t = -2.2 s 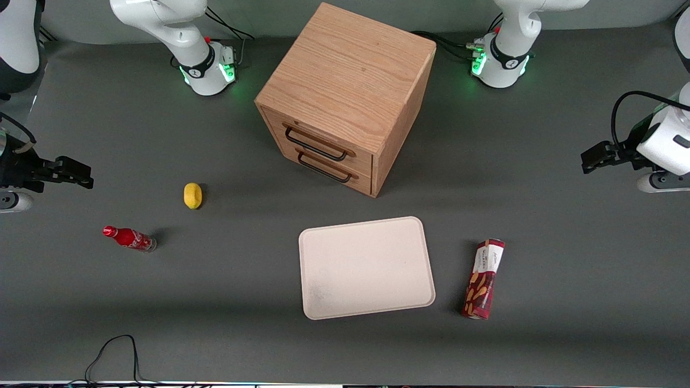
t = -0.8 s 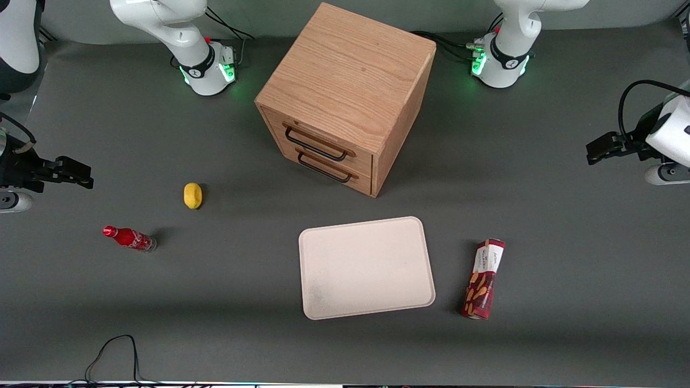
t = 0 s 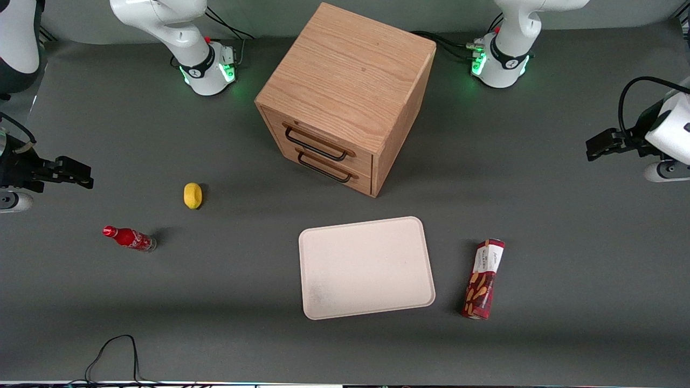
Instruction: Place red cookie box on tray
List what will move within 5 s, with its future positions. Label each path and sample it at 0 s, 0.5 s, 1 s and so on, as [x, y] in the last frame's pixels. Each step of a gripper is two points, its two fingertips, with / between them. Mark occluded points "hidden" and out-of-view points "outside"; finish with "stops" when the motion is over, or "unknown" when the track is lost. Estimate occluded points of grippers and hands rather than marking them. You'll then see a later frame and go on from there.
red cookie box: [483, 279] [483, 279] [483, 279] [483, 279] [483, 279] [483, 279] [483, 279] [483, 280] [484, 280] [495, 266] [514, 241]
gripper: [590, 156]/[637, 153] [525, 153]/[571, 158] [494, 173]/[538, 187] [520, 196]/[556, 220] [503, 224]/[536, 247] [490, 257]/[520, 277] [478, 268]/[506, 285] [475, 269]/[503, 284] [481, 273]/[494, 281] [487, 277]/[488, 277] [506, 265]/[507, 265]

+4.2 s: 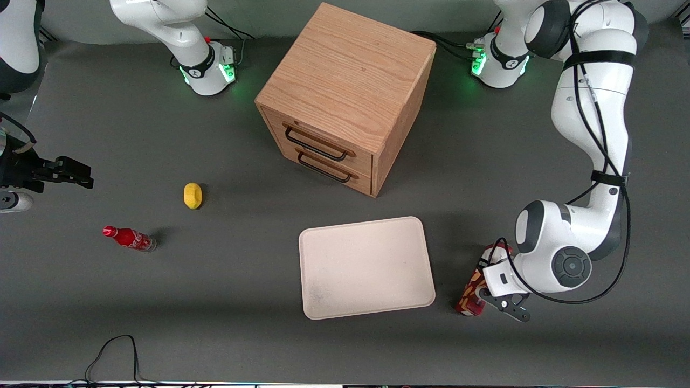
red cookie box: [484, 280] [504, 255] [523, 229] [543, 203] [503, 210] [446, 231] [417, 246] [416, 254] [414, 260] stops
gripper: [485, 276]/[489, 278] [489, 275]/[490, 276] [524, 243]/[525, 243] [546, 201]/[547, 201] [515, 202]/[516, 202] [428, 233]/[429, 233] [420, 242]/[421, 242] [415, 252]/[417, 252] [413, 258]/[414, 258] [413, 258]/[414, 258] [405, 260]/[426, 258]

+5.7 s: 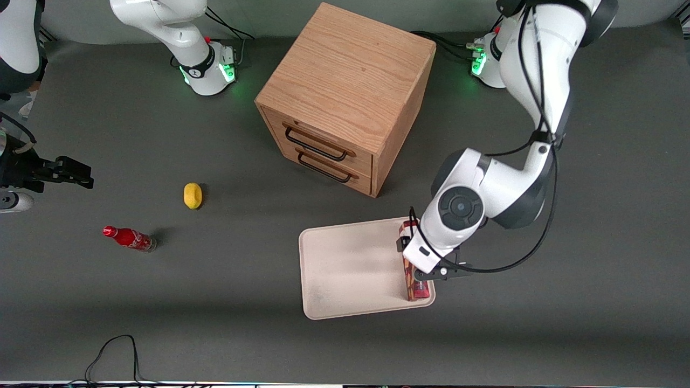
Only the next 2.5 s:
gripper: [408, 249]/[442, 245] [445, 217]/[482, 215] [520, 171]/[563, 171] [578, 142]/[622, 138] [596, 139]/[641, 137] unknown

